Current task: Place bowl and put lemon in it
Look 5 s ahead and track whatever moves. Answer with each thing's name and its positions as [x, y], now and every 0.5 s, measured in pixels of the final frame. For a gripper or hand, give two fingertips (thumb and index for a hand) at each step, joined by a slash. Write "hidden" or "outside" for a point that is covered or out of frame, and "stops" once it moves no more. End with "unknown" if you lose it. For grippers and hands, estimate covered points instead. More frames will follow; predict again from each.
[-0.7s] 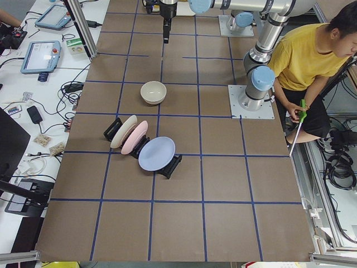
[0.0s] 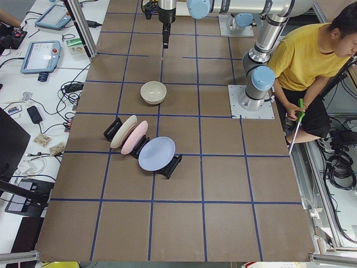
cream bowl: [153, 93] [153, 93] [153, 93] [153, 93] [154, 92] [155, 88] [155, 77] [158, 65] [161, 52] stops
right gripper: [166, 49]/[166, 46] [154, 78]/[155, 73] [148, 99]/[149, 93] [151, 107]/[152, 99] [152, 107]/[153, 101] [152, 100]/[152, 98] [152, 90]/[152, 87] [155, 76]/[155, 74] [159, 62]/[160, 60] [161, 57]/[161, 55] [162, 54]/[162, 52]
hand on the left: [304, 110]/[297, 118] [304, 110]/[297, 119] [304, 111]/[297, 119] [304, 111]/[297, 119] [305, 110]/[297, 119] [304, 107]/[297, 117] [299, 104]/[295, 111] [293, 104]/[290, 111] [288, 105]/[284, 114] outside outside
hand on the right: [297, 113]/[292, 120] [297, 114]/[292, 120] [297, 114]/[292, 121] [297, 114]/[292, 121] [298, 114]/[293, 121] [297, 113]/[293, 120] [296, 112]/[293, 118] [293, 113]/[292, 119] [289, 115]/[290, 120] outside outside

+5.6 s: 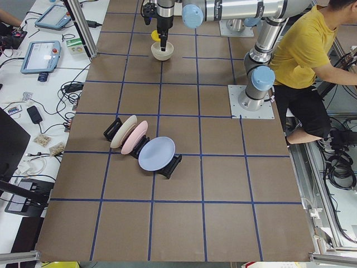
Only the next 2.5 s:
yellow lemon: [157, 36] [158, 45] [160, 49] [163, 51] stops
right gripper: [163, 51]/[163, 48] [165, 46]/[165, 44] [165, 44]/[166, 42] stops
left gripper: [159, 39]/[158, 33] [159, 47]/[159, 42] [161, 52]/[161, 47] [165, 54]/[163, 49] [164, 50]/[163, 44] [162, 43]/[161, 38]

